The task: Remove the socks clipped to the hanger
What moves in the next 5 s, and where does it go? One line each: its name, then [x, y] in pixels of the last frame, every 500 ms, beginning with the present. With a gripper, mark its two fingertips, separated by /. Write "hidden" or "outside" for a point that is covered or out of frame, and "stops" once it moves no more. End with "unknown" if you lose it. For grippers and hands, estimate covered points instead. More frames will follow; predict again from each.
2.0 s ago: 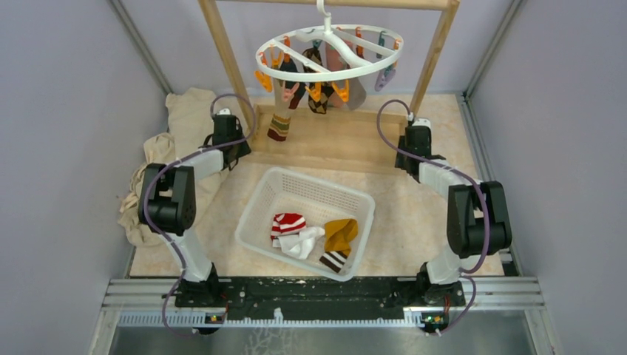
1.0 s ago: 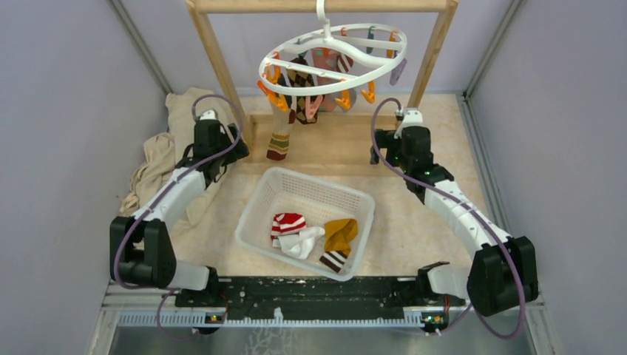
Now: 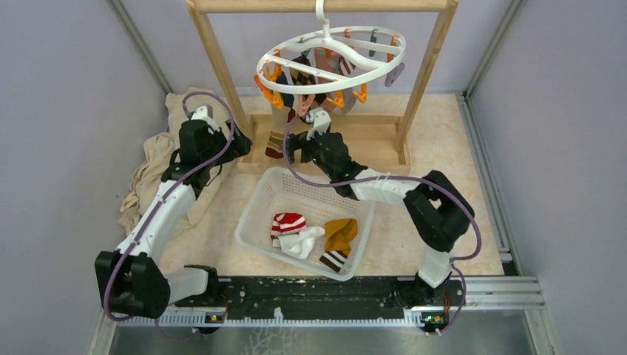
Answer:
beige striped sock: [278, 129] [278, 128] [282, 126] [288, 117] [307, 125] [342, 130] [373, 132] [367, 150] [347, 160] [340, 158] [336, 156]
navy sock: [285, 94] [286, 89] [285, 87] [276, 95] [281, 108] [288, 123] [298, 134] [311, 140] [301, 136] [299, 138] [299, 140]
white round clip hanger: [331, 60] [331, 60] [332, 60] [327, 61] [334, 59] [343, 55] [350, 49] [347, 49] stops
brown argyle sock: [304, 92] [307, 92] [307, 91] [297, 91] [299, 98] [294, 101] [289, 102] [290, 112] [281, 109] [285, 110] [288, 111]
pink and grey sock: [333, 79] [334, 79] [335, 79] [331, 78] [327, 77] [316, 74] [303, 71] [293, 85] [287, 90] stops
robot's left gripper: [227, 149]/[250, 141] [225, 148]/[249, 140] [225, 148]/[249, 141] [225, 146]/[249, 141] [226, 142]/[250, 138] [233, 136]/[257, 134] [255, 138]/[279, 140] [262, 141]/[287, 144] [282, 140]/[307, 144] [287, 133]/[313, 138] [297, 125]/[323, 130]
robot's right gripper: [281, 145]/[305, 136] [268, 130]/[295, 126] [278, 128]/[292, 128] [298, 126]/[299, 126] [310, 140]/[311, 140] [340, 150]/[341, 150] [378, 143]/[378, 144] [363, 165]/[363, 165] [336, 188]/[336, 188] [330, 186]/[330, 186] [329, 168]/[330, 168]

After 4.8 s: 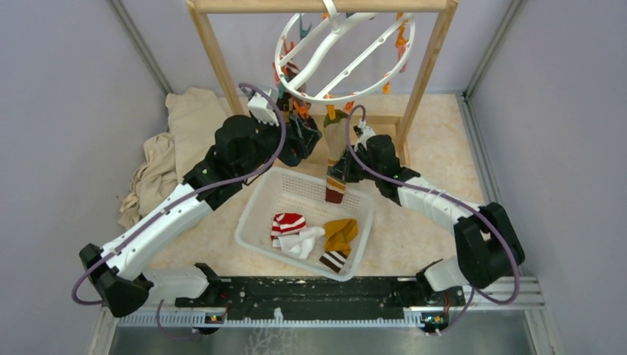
beige striped sock: [336, 156] [337, 156] [339, 156] [345, 157] [349, 161] [349, 160] [348, 161] [348, 163] [349, 163] [345, 166] [342, 170]
navy sock: [297, 140] [303, 140] [309, 140] [311, 142] [309, 140] [309, 143] [304, 141] [303, 145] [305, 143] [305, 141] [301, 140]
robot's left gripper: [294, 127]/[320, 132] [300, 120]/[327, 125] [310, 118]/[334, 128] [316, 118]/[338, 131] [317, 118]/[337, 133] [314, 125]/[333, 140] [321, 124]/[341, 138] [331, 123]/[349, 136] [328, 134]/[343, 148] [320, 129]/[334, 144] [316, 116]/[334, 132]
robot's right gripper: [329, 172]/[329, 172] [332, 167]/[332, 167] [332, 170]/[333, 170] [335, 176]/[335, 176] [338, 180]/[339, 180] [339, 182]/[339, 182] [336, 184]/[336, 184] [335, 188]/[335, 188] [336, 187]/[336, 187] [333, 192]/[333, 192] [329, 199]/[329, 199]

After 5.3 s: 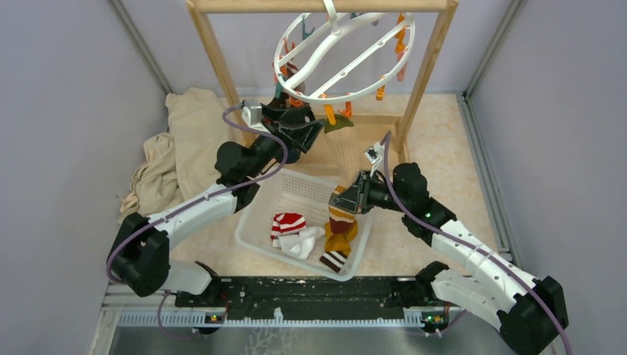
beige striped sock: [343, 172] [343, 172] [343, 172] [343, 172] [343, 172] [342, 173] [343, 202] [334, 218] [330, 227] [329, 231] [330, 234]
navy sock: [295, 140] [305, 138] [298, 141] [305, 141] [307, 141] [305, 141] [297, 141] [298, 143] [309, 143] [318, 142] [320, 143]
robot's left gripper: [310, 107]/[324, 119] [322, 101]/[331, 116] [327, 98]/[332, 109] [330, 97]/[332, 106] [330, 98]/[332, 105] [328, 95]/[330, 101] [327, 94]/[328, 98] [327, 97]/[330, 100] [337, 104]/[342, 108] [343, 112]/[355, 122] [333, 127]/[354, 143]
robot's right gripper: [330, 201]/[331, 201] [331, 201]/[331, 201] [331, 201]/[331, 201] [331, 201]/[331, 201] [330, 202]/[331, 202] [330, 202]/[331, 202] [330, 206]/[331, 205] [324, 217]/[324, 217] [311, 229]/[311, 228] [315, 223]/[315, 222] [318, 239]/[318, 238]

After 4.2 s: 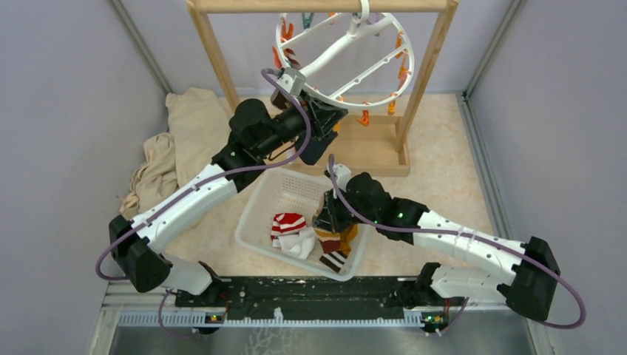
white round clip hanger: [345, 56] [350, 55] [356, 53] [361, 52] stops
brown argyle sock: [288, 104] [294, 107] [299, 109] [305, 112] stops
robot's left gripper: [342, 106]/[347, 110] [342, 120]/[357, 134] [326, 128]/[347, 146] [304, 135]/[325, 153] [299, 146]/[321, 162] [296, 148]/[320, 163] [282, 157]/[306, 170] [276, 164]/[300, 177] [274, 168]/[298, 180] [276, 172]/[299, 184] [279, 161]/[301, 170]
robot's right gripper: [314, 223]/[314, 223] [318, 229]/[318, 229] [320, 242]/[325, 239] [320, 230]/[341, 217] [332, 222]/[356, 211] [344, 207]/[366, 201] [338, 179]/[357, 174] [340, 163]/[352, 161] [323, 151]/[328, 150] [320, 152]/[320, 152] [325, 163]/[325, 163]

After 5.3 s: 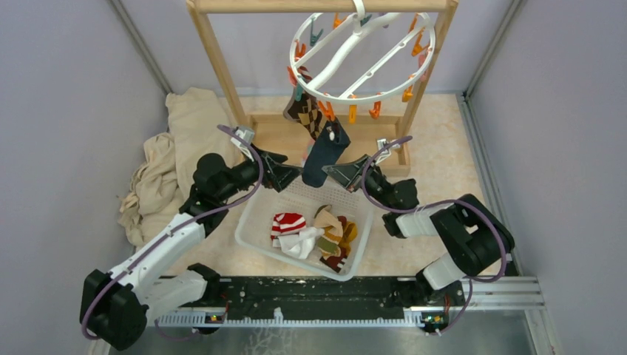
navy sock: [325, 153] [324, 155] [319, 158] [316, 159] [315, 158] [314, 155] [314, 149] [321, 148] [318, 148] [302, 138] [299, 137]
robot's left gripper: [287, 157]/[302, 168] [297, 166]/[307, 179] [301, 171]/[307, 181] [304, 177]/[306, 182] [305, 180]/[305, 180] [303, 173]/[303, 173] [308, 163]/[308, 163] [329, 164]/[329, 164] [324, 164]/[324, 164] [296, 149]/[296, 149] [291, 146]/[291, 146]
robot's right gripper: [322, 166]/[322, 166] [320, 167]/[320, 167] [316, 169]/[316, 169] [313, 172]/[313, 172] [311, 174]/[311, 174] [309, 178]/[310, 176] [320, 183]/[330, 178] [347, 169]/[362, 166] [328, 152]/[344, 146] [303, 151]/[339, 139] [304, 179]/[337, 168]

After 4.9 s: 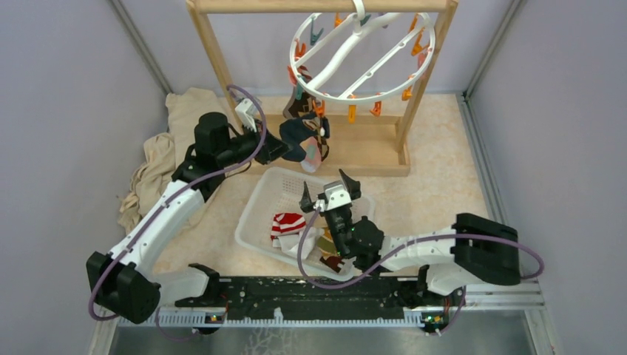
navy sock: [299, 137] [298, 137] [298, 137] [298, 137] [298, 137] [296, 137] [288, 144] [280, 156] [280, 163] [280, 170] [282, 185]
robot's left gripper: [291, 146]/[291, 146] [288, 145]/[288, 145] [289, 146]/[289, 146] [290, 147]/[290, 147] [290, 147]/[290, 147] [290, 146]/[290, 146] [289, 146]/[289, 146] [290, 146]/[290, 146] [289, 147]/[289, 147] [284, 158]/[284, 158] [282, 172]/[282, 172]
robot's right gripper: [305, 180]/[338, 168] [298, 155]/[329, 146] [300, 132]/[327, 126] [306, 114]/[333, 110] [302, 102]/[327, 98] [306, 94]/[326, 90] [310, 89]/[320, 87] [311, 89]/[318, 88] [305, 108]/[334, 102] [301, 131]/[329, 124] [303, 143]/[330, 136]

